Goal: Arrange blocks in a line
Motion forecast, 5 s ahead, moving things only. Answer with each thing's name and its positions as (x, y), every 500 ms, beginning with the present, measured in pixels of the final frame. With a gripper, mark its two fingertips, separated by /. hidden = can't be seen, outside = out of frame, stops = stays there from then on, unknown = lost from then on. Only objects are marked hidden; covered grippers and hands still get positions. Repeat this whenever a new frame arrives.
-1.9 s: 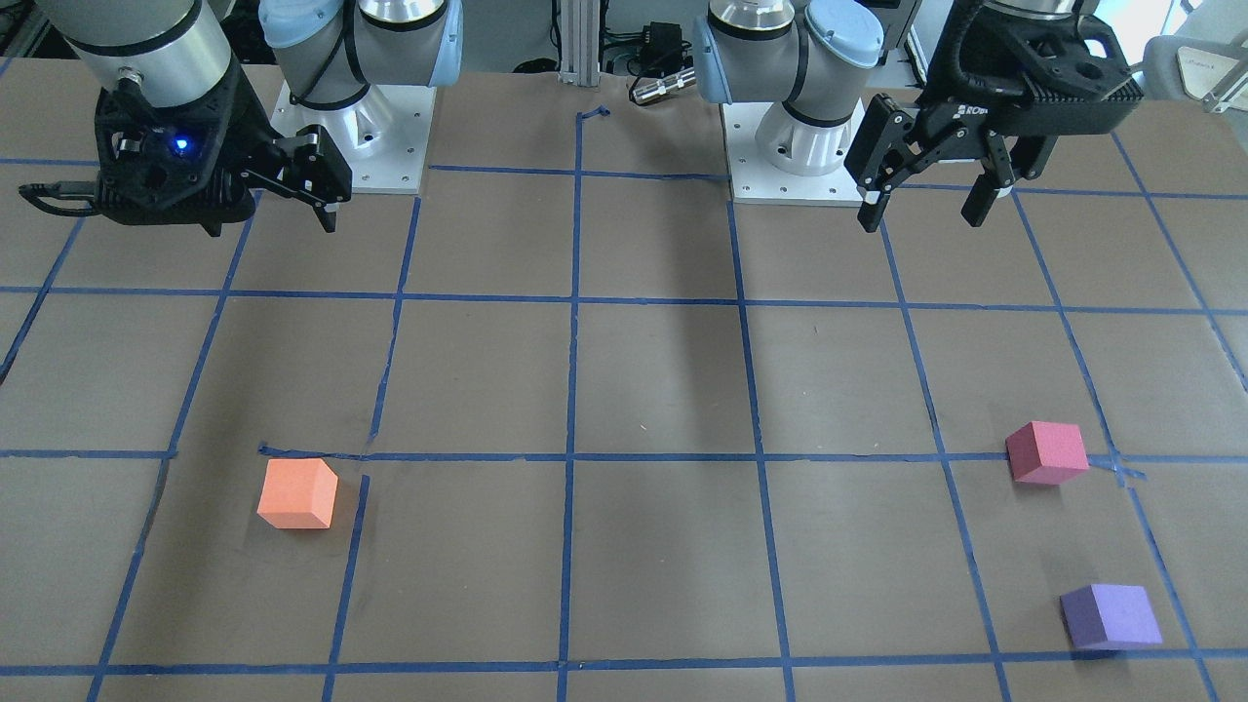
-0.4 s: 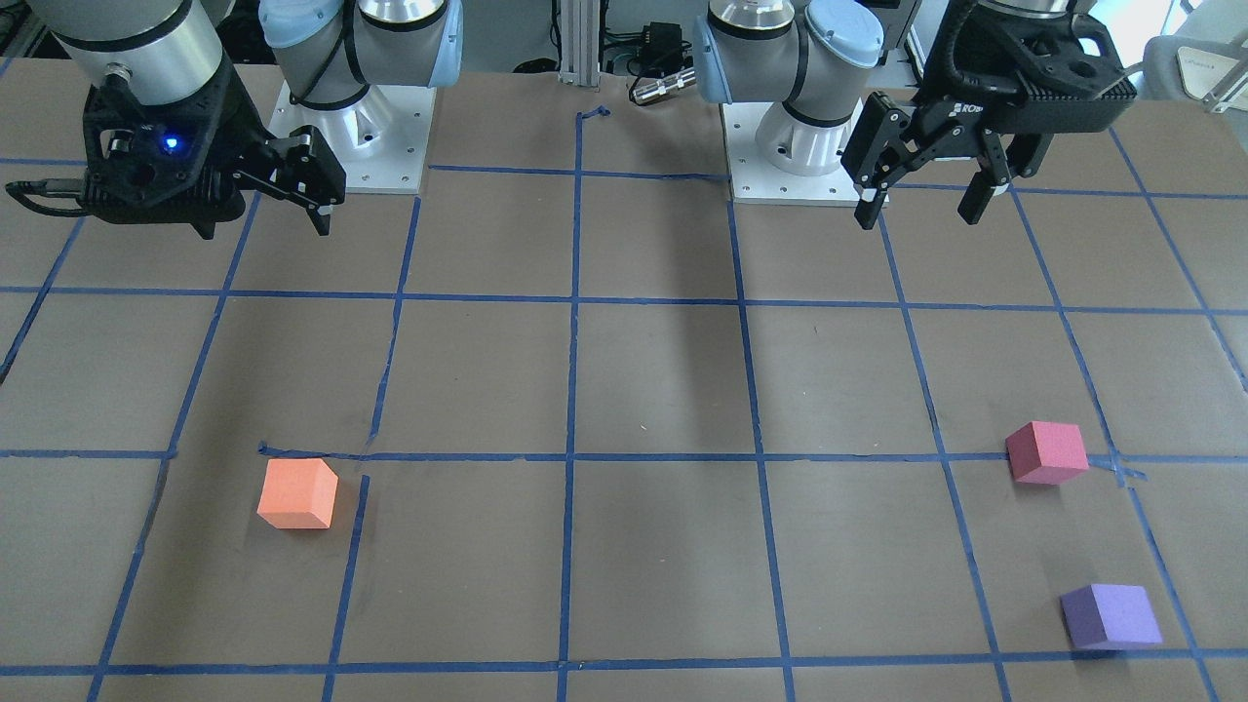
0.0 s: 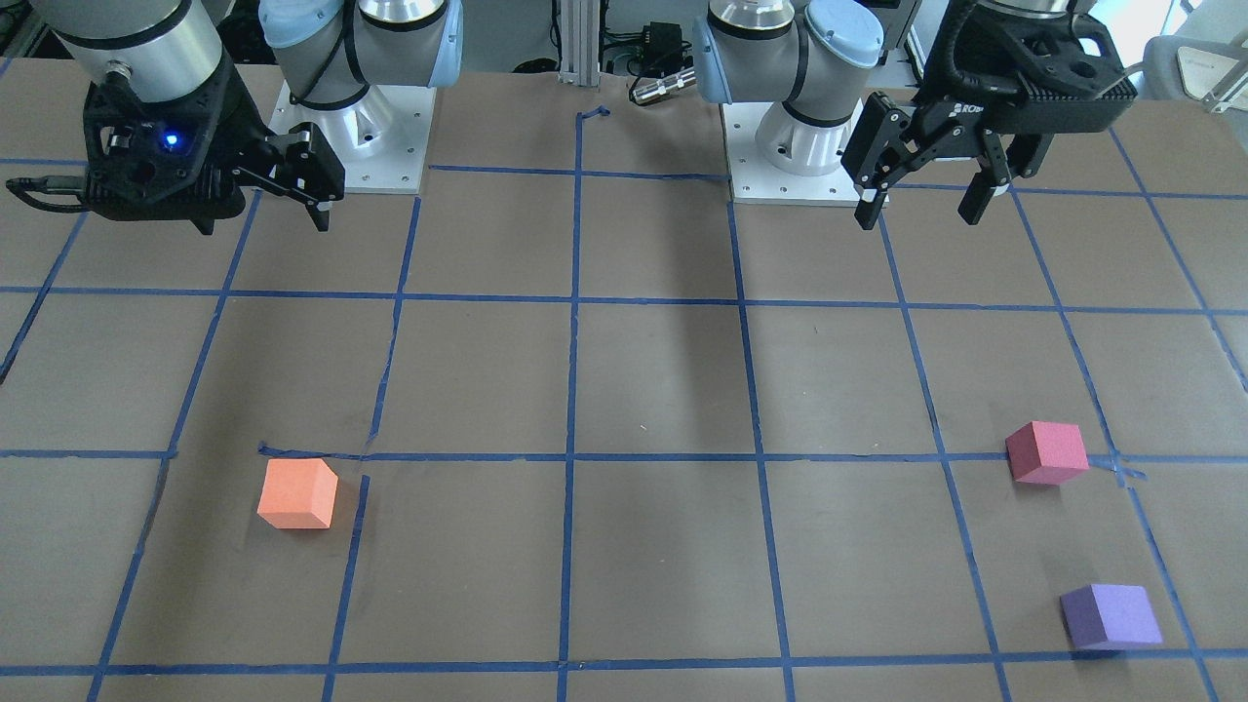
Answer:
orange block: (298, 493) (298, 493) (298, 493) (298, 493) (298, 493) (298, 493) (298, 493) (298, 493) (330, 498) (371, 505) (434, 512)
robot's right gripper: (321, 224)/(215, 227) (319, 228)/(212, 232) (306, 261)/(202, 266) (270, 374)/(174, 374) (280, 474)/(190, 474) (301, 490)/(217, 490) (315, 495)/(235, 497) (322, 497)/(244, 498) (328, 501)/(260, 503) (350, 510)/(303, 513) (466, 515)/(417, 514)

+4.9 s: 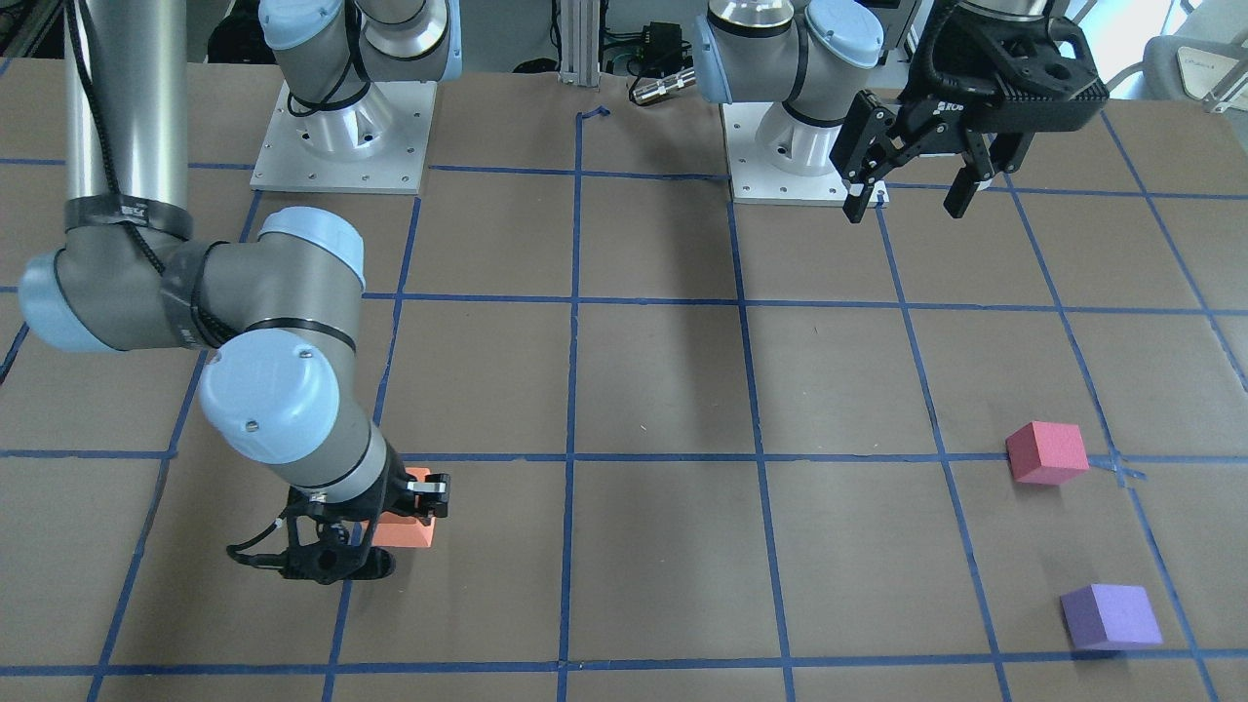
orange block: (400, 509) (519, 520) (574, 522) (611, 522) (614, 519) stops
robot's right gripper: (428, 516)/(379, 516) (545, 522)/(498, 518) (612, 530)/(568, 525) (637, 527)/(593, 522) (656, 520)/(584, 511) (603, 504)/(520, 491) (453, 442)/(357, 438) (347, 315)/(245, 314) (343, 273)/(242, 272) (342, 250)/(240, 249) (341, 236)/(239, 235)

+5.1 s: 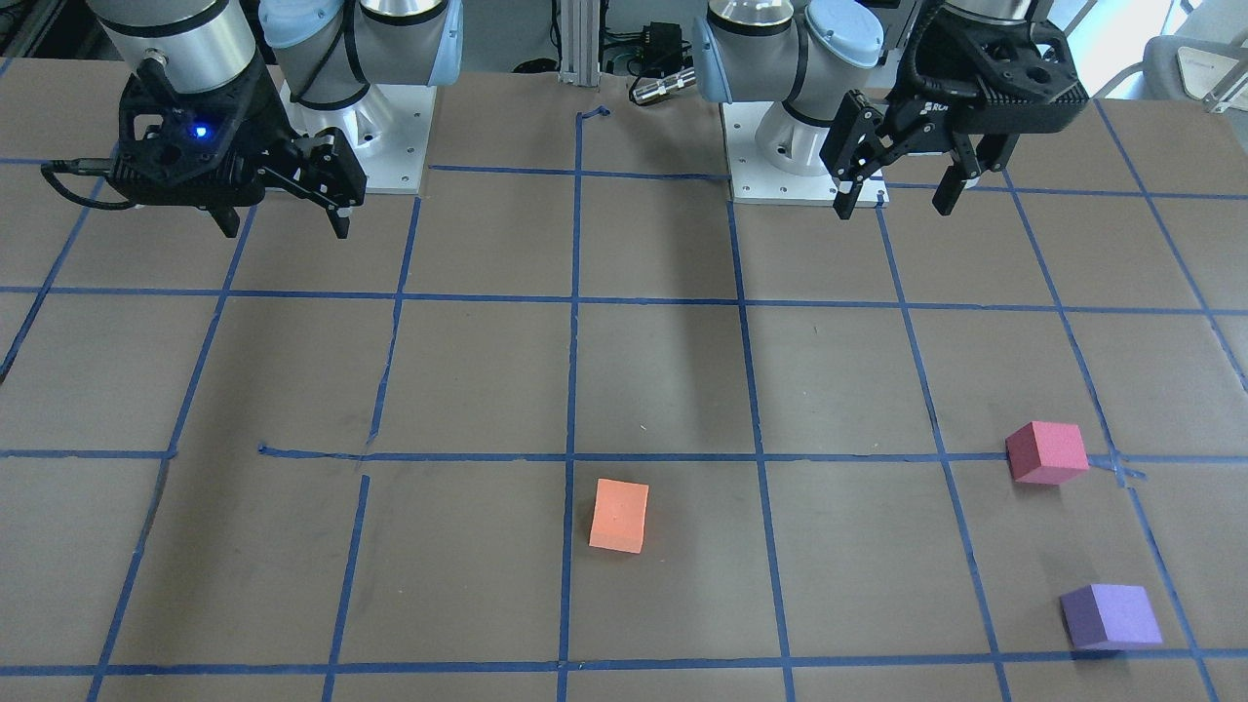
robot's left gripper: (934, 212)/(843, 216) (934, 212)/(843, 215) (934, 212)/(843, 215) (934, 212)/(843, 215) (933, 213)/(843, 217) (933, 214)/(842, 218) (934, 215)/(844, 219) (930, 274)/(840, 277) (857, 444)/(767, 446) (732, 546)/(644, 545) (666, 551)/(586, 546)

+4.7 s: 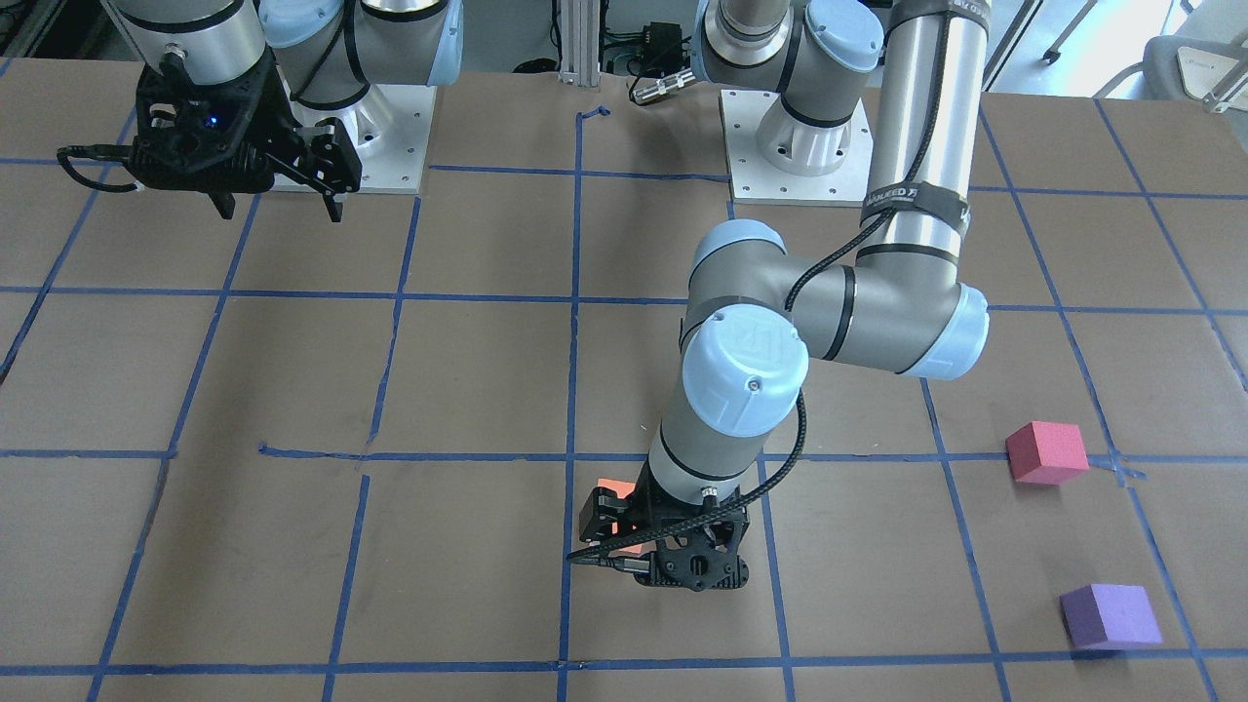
orange block: (620, 515) (620, 515) (649, 521) (737, 539) (824, 557) (914, 554) (1004, 547) (1094, 540) (1098, 535) (1079, 532) (1071, 530)
robot's left gripper: (689, 555)/(605, 553) (657, 537)/(580, 532) (646, 509)/(576, 503) (647, 518)/(605, 513) (810, 540)/(768, 544) (1003, 542)/(962, 546) (1099, 520)/(1060, 522) (1122, 523)/(1083, 526) (1114, 522)/(1077, 525) (1095, 523)/(1058, 525) (1109, 517)/(1047, 522)
robot's right gripper: (334, 217)/(234, 213) (332, 217)/(233, 214) (332, 217)/(233, 214) (333, 217)/(234, 213) (333, 217)/(233, 214) (335, 217)/(235, 213) (335, 214)/(235, 210) (338, 210)/(238, 208) (354, 202)/(255, 203) stops

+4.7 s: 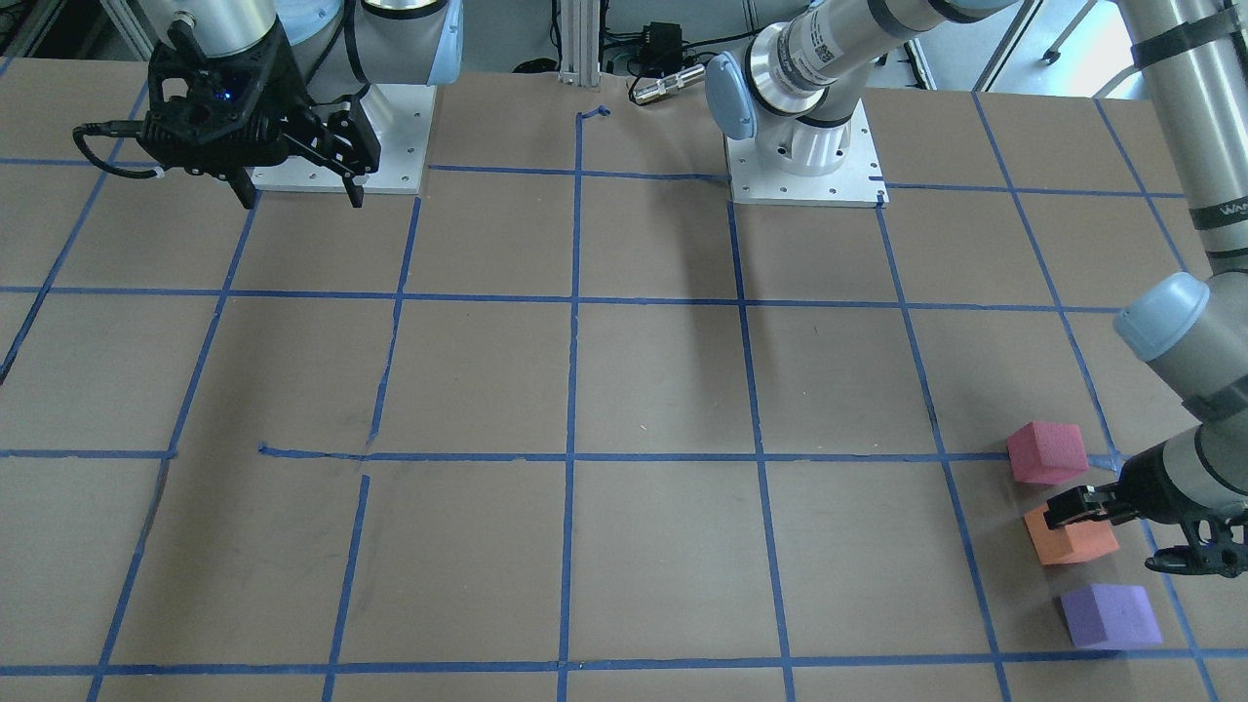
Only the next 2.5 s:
robot's left gripper: (1096, 521)/(1053, 524) (1114, 511)/(1050, 516) (1111, 477)/(1036, 478) (1030, 448)/(943, 441) (949, 338)/(862, 327) (954, 278)/(865, 272)

